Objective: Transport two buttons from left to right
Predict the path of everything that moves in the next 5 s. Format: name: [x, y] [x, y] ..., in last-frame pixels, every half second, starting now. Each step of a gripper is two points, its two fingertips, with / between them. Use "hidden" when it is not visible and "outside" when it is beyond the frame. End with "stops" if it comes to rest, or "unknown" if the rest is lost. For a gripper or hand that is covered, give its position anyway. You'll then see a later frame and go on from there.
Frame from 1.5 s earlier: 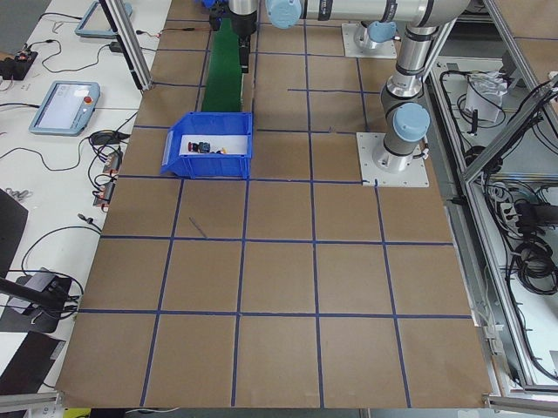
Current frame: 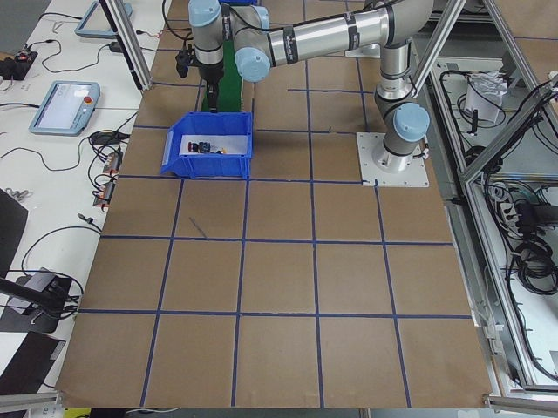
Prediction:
red push button: [199, 147] [199, 147] [199, 147] [199, 147] [199, 147] [199, 147] [199, 147] [199, 147] [199, 147] [199, 143] [202, 129]
robot's left gripper: [216, 111]/[217, 92] [202, 132]/[204, 113] [197, 140]/[200, 121] [196, 143]/[199, 130] [197, 146]/[200, 133] [197, 147]/[199, 134] [195, 148]/[198, 135] [194, 151]/[197, 138] [195, 151]/[198, 139] [194, 147]/[196, 141] [196, 131]/[198, 125]

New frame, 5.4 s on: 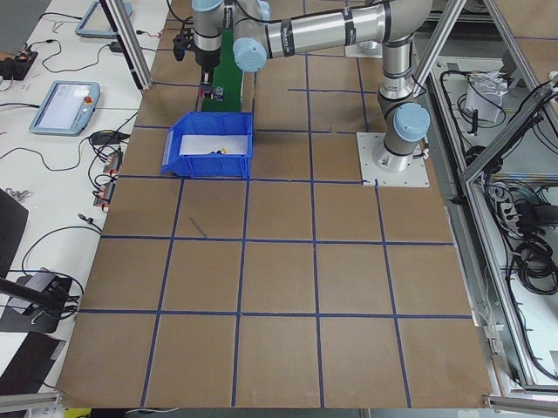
red push button: [212, 92] [213, 88] [214, 85] [215, 87] [215, 91] [215, 89] [215, 87] [216, 85] [216, 82] stops
robot's left gripper: [206, 99]/[207, 93] [212, 76]/[213, 70] [210, 83]/[211, 77] [212, 91]/[213, 85] [206, 91]/[208, 76] [186, 105]/[190, 87] [184, 117]/[189, 97] [188, 113]/[193, 93] [197, 126]/[198, 106] [205, 135]/[198, 117] [209, 138]/[199, 123]

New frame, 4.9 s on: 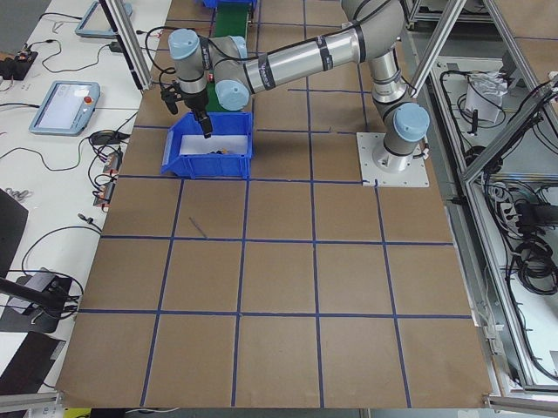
red push button: [216, 78] hidden hidden hidden hidden [218, 66] [219, 64] [219, 62] [220, 59] hidden hidden
yellow push button: [216, 154] [216, 154] [216, 154] [216, 154] [216, 154] [216, 154] [215, 149] [214, 136] [212, 122] [212, 111] [213, 101]
robot's left gripper: [208, 138]/[198, 121] [214, 142]/[205, 128] [219, 146]/[211, 133] [224, 151]/[216, 138] [225, 155]/[217, 142] [223, 157]/[216, 145] [223, 155]/[220, 149] [221, 149]/[218, 143] [220, 129]/[217, 124] [219, 100]/[216, 95] [222, 82]/[219, 77]
robot's right gripper: outside outside outside outside outside outside outside outside [249, 4]/outside [234, 25]/[235, 14] [231, 43]/[231, 31]

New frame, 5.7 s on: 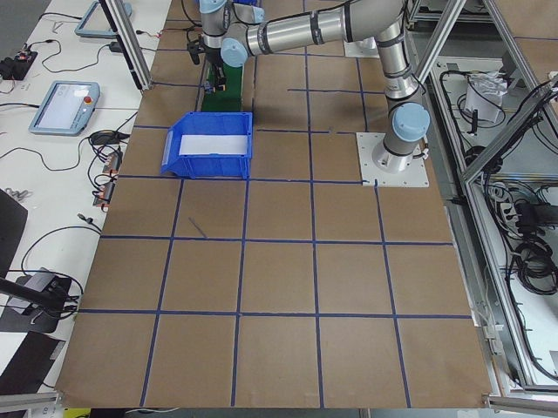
robot's left gripper: [220, 90]/[218, 85] [218, 94]/[216, 89] [217, 97]/[215, 92] [218, 98]/[212, 84] [212, 94]/[206, 79] [218, 81]/[214, 65] [223, 74]/[220, 56] [234, 69]/[231, 51] [234, 78]/[231, 61] [226, 76]/[224, 58] [241, 72]/[238, 55]
robot's right gripper: [228, 50]/[227, 38] [224, 53]/[224, 40] [224, 54]/[224, 44] [225, 50]/[225, 45] [230, 22]/[228, 18] outside outside outside outside outside outside

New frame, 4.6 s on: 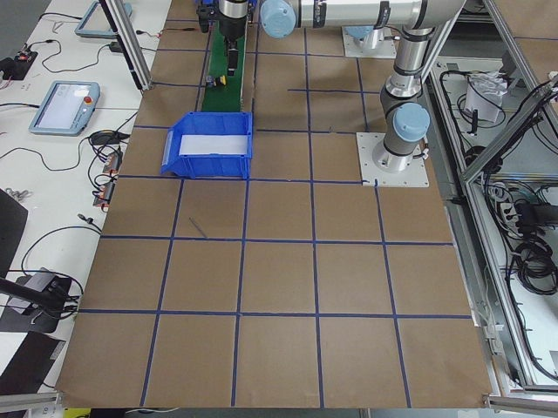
yellow push button: [215, 81] [216, 78] [216, 76] [217, 74] [217, 72] [217, 69] [218, 67] [218, 65] [218, 64] stops
robot's left gripper: [229, 76]/[226, 58] [243, 74]/[240, 57] [257, 81]/[253, 65] [259, 77]/[255, 61] [264, 72]/[262, 56] stops
robot's right gripper: outside outside outside outside outside [214, 7]/outside [212, 16]/[205, 7] [213, 23]/[207, 13] [213, 33]/[208, 23] [215, 46]/[212, 36] [216, 54]/[215, 43]

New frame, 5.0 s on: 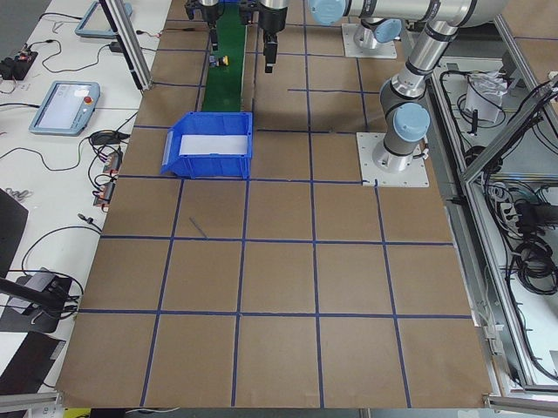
yellow push button: [219, 61] [219, 59] [219, 57] [219, 48] [220, 33] [221, 17] [221, 9] hidden hidden hidden hidden
robot's right gripper: [216, 54]/[215, 43] [216, 55]/[215, 43] [215, 56]/[214, 44] [213, 58]/[212, 47] [215, 57]/[213, 52] [215, 36]/[214, 31] [220, 2]/outside outside outside outside outside

